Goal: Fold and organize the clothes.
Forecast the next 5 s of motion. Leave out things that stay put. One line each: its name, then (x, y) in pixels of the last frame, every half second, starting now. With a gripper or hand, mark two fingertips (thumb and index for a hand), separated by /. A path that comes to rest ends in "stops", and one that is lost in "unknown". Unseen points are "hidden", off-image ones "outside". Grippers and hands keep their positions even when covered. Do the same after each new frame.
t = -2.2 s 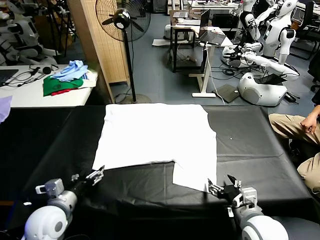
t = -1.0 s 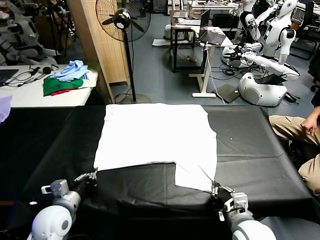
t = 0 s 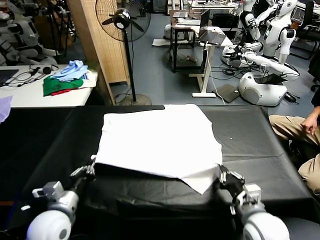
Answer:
white printed T-shirt: (162, 142) (160, 138) (158, 134) (158, 134) (158, 134) (158, 135) (158, 144) (155, 152) (151, 158) stops
robot's left gripper: (95, 161)/(96, 160) (95, 148)/(97, 148) (101, 140)/(102, 140) (91, 145)/(108, 146) (93, 157)/(110, 155) (101, 159)/(105, 159) (96, 164)/(98, 164) (86, 183)/(88, 183) (67, 185)/(88, 185) (72, 144)/(91, 143) (85, 130)/(102, 129)
robot's right gripper: (216, 153)/(214, 153) (213, 137)/(211, 137) (214, 133)/(208, 135) (222, 150)/(204, 155) (220, 154)/(206, 157) (217, 156)/(215, 157) (226, 171)/(224, 171) (223, 186)/(219, 187) (237, 163)/(216, 166) (221, 120)/(204, 123) (198, 112)/(184, 115)

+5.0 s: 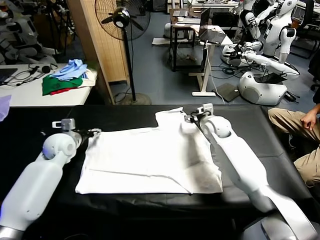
white printed T-shirt: (151, 158) (151, 158) (151, 158) (151, 157) (150, 161) (150, 166) (150, 170) stops
robot's left gripper: (85, 130)/(102, 129) (88, 134)/(104, 133) (95, 133)/(98, 133) (92, 129)/(94, 129) (88, 134)/(90, 135) (86, 151)/(88, 151) (87, 165)/(90, 165) (78, 154)/(98, 155) (82, 152)/(99, 150) (91, 153)/(95, 153) (90, 146)/(91, 146)
robot's right gripper: (198, 112)/(184, 115) (194, 115)/(182, 118) (188, 115)/(187, 115) (191, 111)/(190, 111) (206, 127)/(205, 127) (212, 153)/(210, 153) (215, 162)/(207, 165) (225, 139)/(207, 143) (217, 140)/(200, 142) (211, 141)/(205, 141) (209, 144)/(208, 145)

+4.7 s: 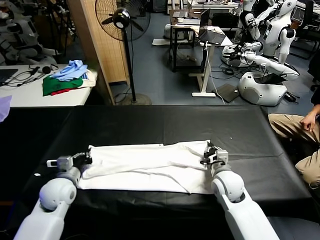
white printed T-shirt: (149, 167) (148, 168) (148, 169) (136, 168) (125, 167) (113, 166) (125, 166) (137, 167) (142, 167) stops
robot's left gripper: (91, 150)/(92, 150) (86, 145)/(91, 145) (76, 149)/(94, 145) (81, 162)/(98, 158) (94, 165)/(95, 165) (61, 154)/(63, 154) (95, 154)/(97, 154) (152, 155)/(154, 155) (157, 155)/(159, 156) (146, 148)/(164, 148) (112, 152)/(131, 152)
robot's right gripper: (210, 142)/(208, 142) (215, 144)/(206, 145) (221, 144)/(202, 146) (220, 145)/(201, 147) (218, 145)/(199, 147) (220, 145)/(201, 147) (226, 149)/(207, 150) (232, 152)/(212, 152) (224, 149)/(205, 151) (193, 145)/(175, 152) (170, 155)/(154, 167)

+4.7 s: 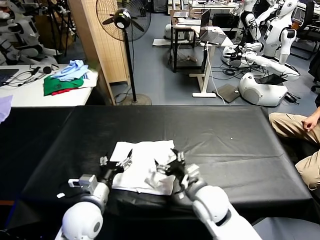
white printed T-shirt: (142, 167) (142, 167) (142, 167) (142, 167) (135, 165) (100, 155) (65, 146) (87, 154) (121, 160) (121, 160) (125, 159)
human hand: (304, 128)/(308, 131) (304, 127)/(308, 131) (303, 127)/(307, 130) (303, 127)/(307, 130) (304, 127)/(307, 131) (304, 128)/(307, 131) (304, 128)/(307, 132) (303, 127)/(307, 130) (303, 127)/(307, 130) (303, 124)/(307, 128) (304, 113)/(308, 117)
robot's left gripper: (125, 148)/(144, 148) (109, 153)/(129, 153) (103, 154)/(121, 152) (107, 162)/(122, 156) (113, 160)/(116, 158) (97, 152)/(99, 153) (53, 131)/(55, 132) (90, 136)/(92, 136) (137, 143)/(151, 151) (119, 138)/(140, 147) (104, 142)/(126, 149)
robot's right gripper: (175, 147)/(158, 155) (185, 152)/(168, 163) (205, 155)/(185, 162) (204, 161)/(183, 167) (204, 160)/(184, 165) (210, 161)/(189, 166) (210, 159)/(190, 164) (211, 160)/(190, 165) (193, 165)/(173, 170) (172, 155)/(154, 158) (158, 151)/(151, 153)

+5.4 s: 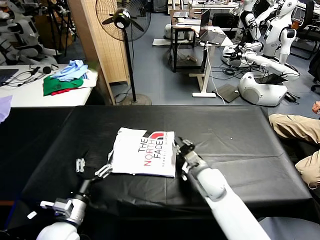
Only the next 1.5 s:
robot's left gripper: (96, 146)/(119, 152) (87, 152)/(109, 154) (78, 171)/(101, 173) (75, 189)/(99, 190)
robot's right gripper: (168, 138)/(167, 139) (200, 139)/(185, 149) (228, 164)/(206, 169) (236, 190)/(212, 193)

